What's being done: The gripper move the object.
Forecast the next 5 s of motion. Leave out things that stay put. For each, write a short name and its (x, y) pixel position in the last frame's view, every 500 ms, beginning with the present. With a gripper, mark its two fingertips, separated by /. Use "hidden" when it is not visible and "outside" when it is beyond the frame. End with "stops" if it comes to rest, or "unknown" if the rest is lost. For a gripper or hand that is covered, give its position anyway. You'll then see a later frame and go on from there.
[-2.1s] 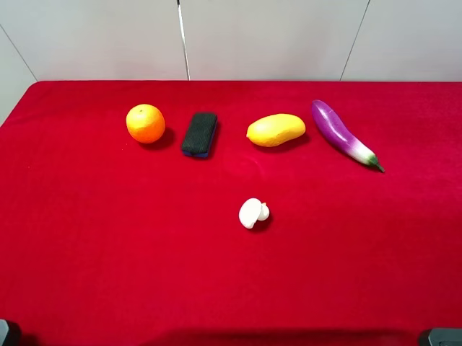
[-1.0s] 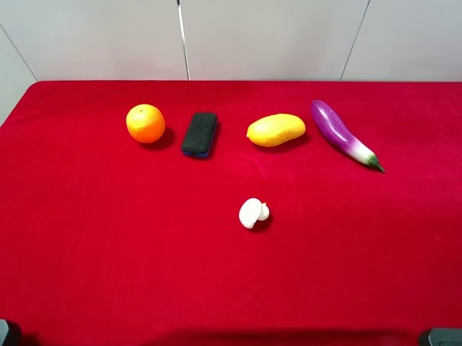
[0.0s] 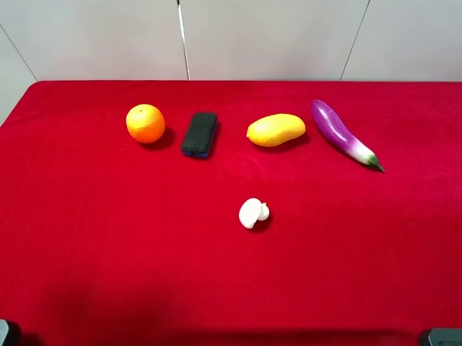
orange: (145, 123) (145, 123) (145, 123) (145, 123) (145, 123) (145, 123) (145, 123) (145, 123) (147, 121) (139, 104) (131, 97)
black robot gripper: outside (0, 110)/(9, 116) (0, 89)/(57, 96) (46, 88)/(106, 94) (88, 94)/(141, 104) (111, 109)/(159, 121) (118, 121)/(164, 133) (125, 126)/(165, 137) (129, 124)/(164, 133) (123, 109)/(159, 118) (115, 103)/(154, 112)

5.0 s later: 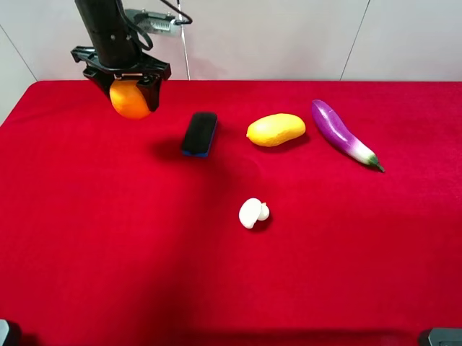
orange: (131, 97) (152, 98) (173, 126) (187, 164) (197, 192) (198, 206) (198, 208) stops
black robot gripper: (115, 103)/(154, 112) (135, 101)/(174, 115) (155, 126)/(195, 146) (170, 162)/(207, 185) (181, 188)/(217, 213) (181, 201)/(217, 225) (180, 204)/(217, 228) (176, 198)/(219, 226) (171, 192)/(223, 223) (153, 176)/(215, 210) (110, 143)/(189, 179)

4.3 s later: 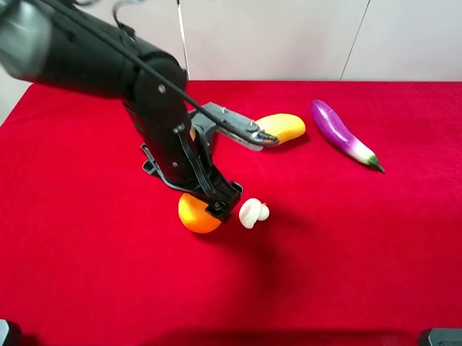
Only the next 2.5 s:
black robot gripper: (168, 187)/(224, 221) (125, 155)/(199, 190) (82, 123)/(173, 159) outside outside outside

